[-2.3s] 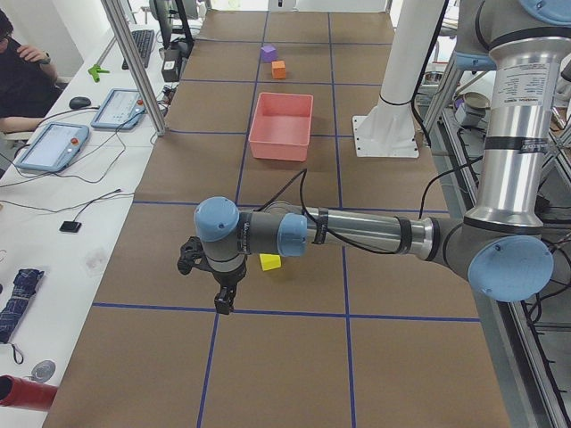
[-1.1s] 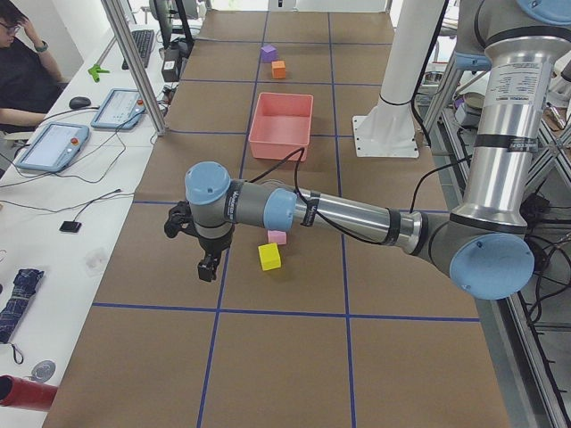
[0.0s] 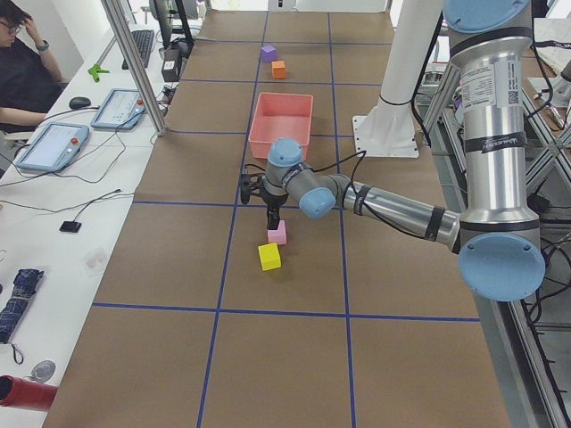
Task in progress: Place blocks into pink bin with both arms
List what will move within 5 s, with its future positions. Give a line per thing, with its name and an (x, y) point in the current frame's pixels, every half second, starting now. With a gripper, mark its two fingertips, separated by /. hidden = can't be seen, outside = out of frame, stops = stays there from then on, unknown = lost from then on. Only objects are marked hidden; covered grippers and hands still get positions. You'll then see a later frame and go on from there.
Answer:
pink block: (277, 232) (277, 232) (277, 232) (277, 232) (277, 232) (277, 232) (277, 232) (274, 231) (270, 230) (261, 223) (250, 196)
robot's left gripper: (269, 228)/(268, 204) (285, 228)/(283, 207) (290, 235)/(289, 215) (291, 240)/(289, 220) (288, 241)/(286, 221) (288, 243)/(286, 223) (286, 244)/(284, 224) (281, 242)/(280, 222) (276, 241)/(275, 224) (262, 235)/(261, 220) (248, 202)/(246, 187)

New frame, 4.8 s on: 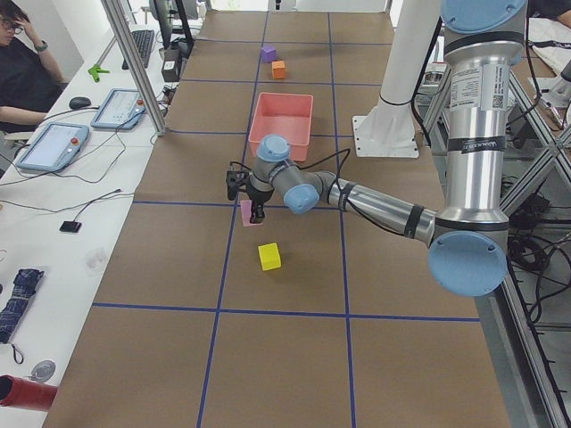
pink block: (251, 212) (250, 164) (250, 126) (254, 116) (258, 106) (261, 108) (264, 109) (271, 114) (285, 123) (288, 122) (291, 121)
robot's left gripper: (252, 219)/(251, 204) (245, 168)/(242, 154) (256, 127)/(252, 114) (262, 114)/(257, 102) (262, 115)/(258, 103) (263, 116)/(259, 105) (264, 116)/(259, 105) (275, 114)/(270, 103) (287, 112)/(281, 100) (282, 113)/(278, 98) (262, 141)/(264, 126)
robot's right gripper: (277, 10)/(276, 3) (272, 16)/(270, 10) (274, 45)/(273, 39) (278, 66)/(276, 58) (278, 68)/(275, 60) (278, 67)/(275, 59) (279, 73)/(276, 64) (279, 74)/(276, 66) (276, 69)/(274, 64) (262, 51)/(261, 47) (257, 53)/(258, 50)

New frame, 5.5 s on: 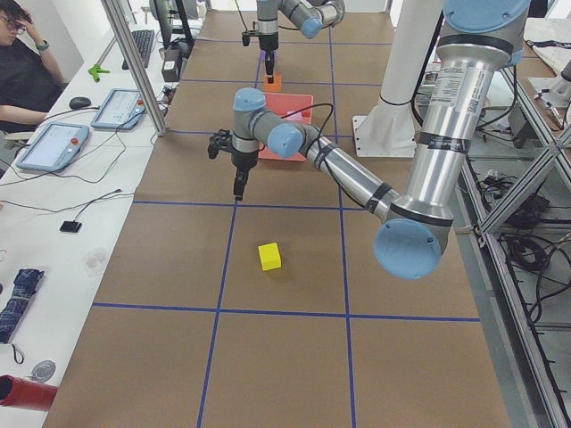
yellow block: (269, 257) (269, 257) (269, 257) (269, 257) (269, 257) (270, 252) (271, 240) (275, 217) (282, 178) (289, 140) (293, 119)
orange block: (272, 84) (275, 97) (278, 110) (280, 122) (280, 134) stops
robot's left gripper: (239, 199)/(245, 181) (236, 242)/(239, 220) (240, 257)/(238, 234) (257, 260)/(254, 238) (264, 264)/(261, 243) (271, 267)/(268, 246) (274, 261)/(272, 246) (271, 210)/(268, 195) (268, 146)/(264, 134) (291, 117)/(286, 107) (298, 120)/(294, 108)
robot's right gripper: (270, 82)/(271, 78) (275, 106)/(274, 100) (275, 116)/(275, 109) (278, 123)/(278, 115) (279, 125)/(280, 115) (276, 123)/(277, 112) (259, 102)/(262, 93) (254, 69)/(254, 60) (262, 52)/(257, 43) (269, 47)/(263, 38) (272, 43)/(264, 36)

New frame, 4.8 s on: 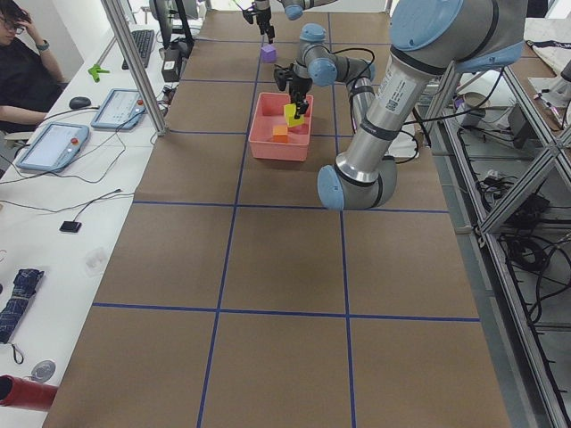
yellow block: (294, 114) (291, 127) (289, 140) stops
purple block: (269, 53) (269, 53) (269, 53) (269, 53) (269, 54) (268, 54) (265, 50) (257, 39) hidden hidden hidden
robot's left gripper: (297, 119)/(293, 110) (300, 120)/(295, 105) (300, 119)/(294, 104) (300, 120)/(294, 105) (300, 120)/(294, 105) (300, 119)/(294, 104) (299, 118)/(294, 103) (290, 122)/(288, 107) (264, 147)/(266, 132) (251, 184)/(261, 169) (248, 191)/(259, 176)
robot's right gripper: (271, 44)/(263, 36) (273, 46)/(264, 39) (272, 52)/(264, 46) (273, 53)/(264, 48) (273, 54)/(265, 48) (274, 57)/(267, 52) (267, 50)/(262, 46) (255, 33)/(251, 28) (267, 63)/(267, 57) (289, 92)/(289, 86) (286, 87)/(286, 78)

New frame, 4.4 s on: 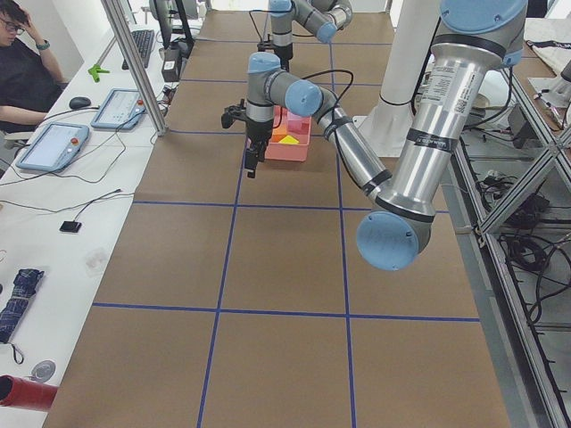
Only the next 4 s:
robot's left gripper: (251, 178)/(261, 163) (249, 190)/(260, 175) (236, 203)/(247, 187) (217, 243)/(233, 221) (223, 277)/(238, 250) (229, 297)/(240, 267) (245, 318)/(254, 286) (248, 330)/(256, 298) (247, 330)/(255, 298)
robot's right gripper: (286, 90)/(286, 83) (289, 91)/(289, 83) (274, 70)/(277, 60) (271, 30)/(269, 20) (273, 7)/outside (275, 8)/outside (281, 10)/(280, 3) stops

